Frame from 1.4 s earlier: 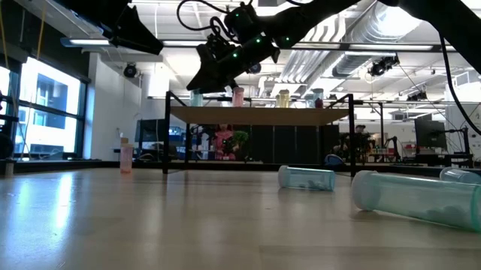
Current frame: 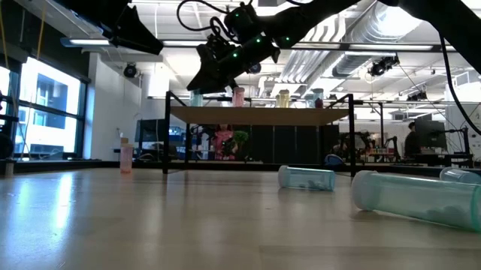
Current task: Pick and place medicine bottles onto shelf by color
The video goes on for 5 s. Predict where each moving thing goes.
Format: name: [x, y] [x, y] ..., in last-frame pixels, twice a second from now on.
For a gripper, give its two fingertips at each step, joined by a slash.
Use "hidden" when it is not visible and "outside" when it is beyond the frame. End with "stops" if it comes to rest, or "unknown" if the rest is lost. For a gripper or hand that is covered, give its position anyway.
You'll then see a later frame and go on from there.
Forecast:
robot's right gripper: [188, 88]/[194, 92] [188, 87]/[194, 92] [187, 83]/[195, 89] [193, 65]/[200, 72] [213, 61]/[217, 68] [238, 60]/[239, 69] [236, 65]/[238, 71] [231, 91]/[237, 93] [235, 97]/[241, 99] [234, 96]/[240, 98] [232, 94]/[239, 98]

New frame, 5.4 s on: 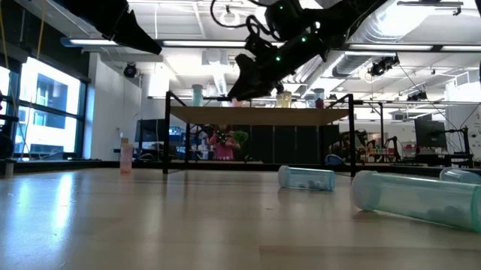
robot's left gripper: [160, 52]/[161, 51] [160, 52]/[161, 51] [160, 52]/[160, 52] [155, 59]/[157, 58] [152, 64]/[153, 62] [152, 64]/[154, 61] stops
robot's right gripper: [228, 97]/[237, 99] [229, 104]/[238, 106] [228, 101]/[237, 104] [229, 75]/[237, 78] [253, 45]/[260, 56] [317, 54]/[322, 70] outside/[474, 60] outside outside outside outside

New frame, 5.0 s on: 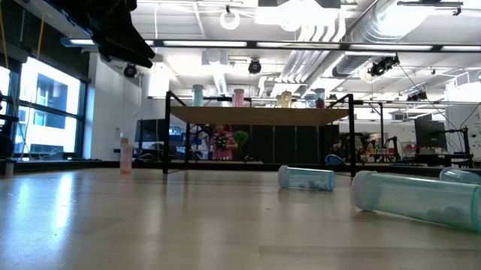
pink medicine bottle: hidden hidden hidden [309, 65] [274, 54] [256, 48] [249, 56] [242, 81] [239, 92] [239, 95] [239, 98]
robot's right gripper: outside outside outside [290, 46]/[291, 55] [262, 44]/[264, 49] [262, 33]/[264, 37] [251, 48]/[253, 51] [245, 74]/[247, 77] [240, 82]/[242, 84] [240, 88]/[242, 90] [241, 90]/[243, 92]

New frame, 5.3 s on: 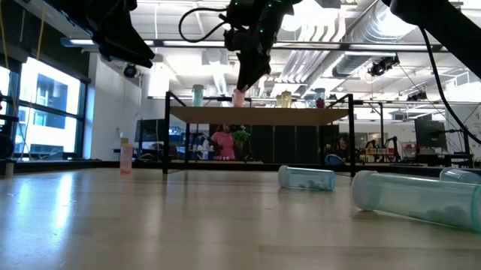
robot's left gripper: [152, 65]/[154, 58] [152, 65]/[154, 58] [152, 65]/[154, 58] [152, 65]/[154, 58] [152, 65]/[153, 58] [149, 68]/[150, 62] [149, 68]/[150, 62] [149, 69]/[150, 61] [155, 61]/[155, 48] [154, 64]/[154, 50] [122, 96]/[132, 91]
robot's right gripper: [241, 90]/[243, 92] [238, 90]/[241, 92] [240, 91]/[243, 93] [243, 92]/[246, 94] [249, 69]/[251, 74] [265, 55]/[264, 63] [309, 75]/[308, 84] [361, 86]/[364, 95] [425, 115]/[428, 123] [443, 92]/[444, 104] [419, 71]/[420, 86]

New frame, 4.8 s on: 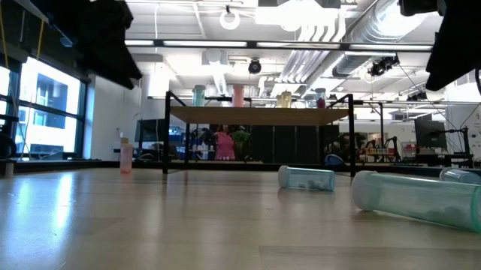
pink medicine bottle: [126, 158] [126, 158] [126, 158] [126, 158] [126, 158] [126, 158] [127, 158] [130, 154] [150, 122] [206, 46] [221, 29]
robot's left gripper: [133, 87]/[140, 79] [113, 110]/[127, 108] [115, 126]/[132, 126] [119, 139]/[135, 142] [120, 144]/[136, 148] [124, 146]/[137, 149] [127, 147]/[135, 149] [128, 148]/[134, 148] [154, 115]/[159, 112] [208, 30]/[211, 24] [220, 17]/[224, 14]
robot's right gripper: [428, 75]/[428, 90] [415, 68]/[415, 84] [412, 68]/[413, 83] [408, 65]/[408, 81] [405, 58]/[405, 75] stops

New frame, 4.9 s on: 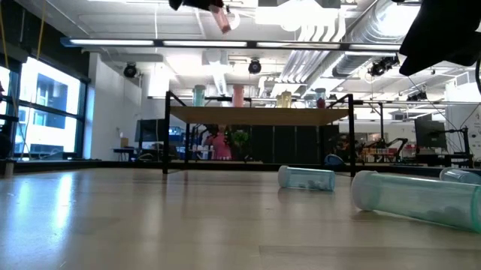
pink medicine bottle: [220, 19] [226, 65] [239, 83] [240, 91] [238, 95] stops
robot's left gripper: [218, 11]/[222, 7] [228, 57]/[231, 56] [241, 75]/[244, 74] [241, 85]/[244, 83] [239, 88]/[242, 87] [239, 88]/[242, 87] [238, 89]/[242, 88] [238, 89]/[242, 87] [238, 89]/[242, 87] [238, 89]/[242, 87] [235, 72]/[239, 70]

